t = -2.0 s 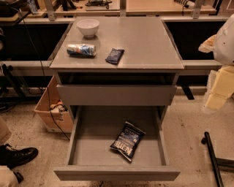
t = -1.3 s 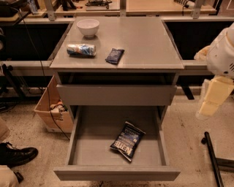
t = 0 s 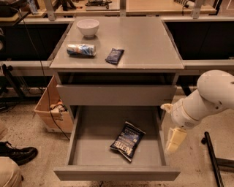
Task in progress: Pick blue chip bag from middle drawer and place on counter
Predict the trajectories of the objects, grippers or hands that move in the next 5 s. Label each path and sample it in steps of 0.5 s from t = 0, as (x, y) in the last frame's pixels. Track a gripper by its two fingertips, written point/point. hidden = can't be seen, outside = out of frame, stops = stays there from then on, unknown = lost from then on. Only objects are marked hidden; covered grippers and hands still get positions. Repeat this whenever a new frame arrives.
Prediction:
blue chip bag: (128, 141) (128, 141) (128, 141) (128, 141) (128, 141) (128, 141) (128, 141) (127, 141) (124, 141) (128, 142) (138, 136)
robot gripper: (161, 107)/(169, 152) (156, 116)/(162, 160) (151, 125)/(155, 167) (146, 131)/(148, 171) (141, 129)/(142, 165) (136, 126)/(136, 159) (132, 126)/(129, 157) (129, 130)/(125, 153) (125, 133)/(124, 145) (129, 134)/(127, 145) (140, 126)/(138, 138)

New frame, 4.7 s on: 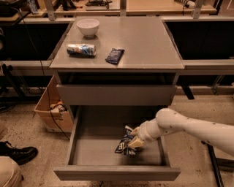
blue chip bag: (129, 143) (142, 132) (154, 122) (162, 114) (161, 111) (153, 93) (145, 76) (140, 61) (141, 52) (139, 49) (136, 47)
robot gripper: (131, 134)/(128, 145) (145, 123)/(143, 134) (159, 112)/(156, 124) (167, 104)/(164, 117) (166, 101)/(163, 114) (157, 82)/(155, 97) (149, 64)/(147, 80) (143, 48)/(142, 66) (142, 41)/(141, 57) (140, 39)/(140, 55) (137, 38)/(138, 52)

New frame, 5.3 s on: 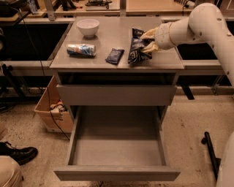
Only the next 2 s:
blue chip bag: (140, 47) (144, 44) (144, 51) stops
robot gripper: (140, 38)/(141, 51) (142, 35)/(144, 49) (143, 26)/(147, 55) (149, 14)/(157, 62) (163, 9)/(169, 60)

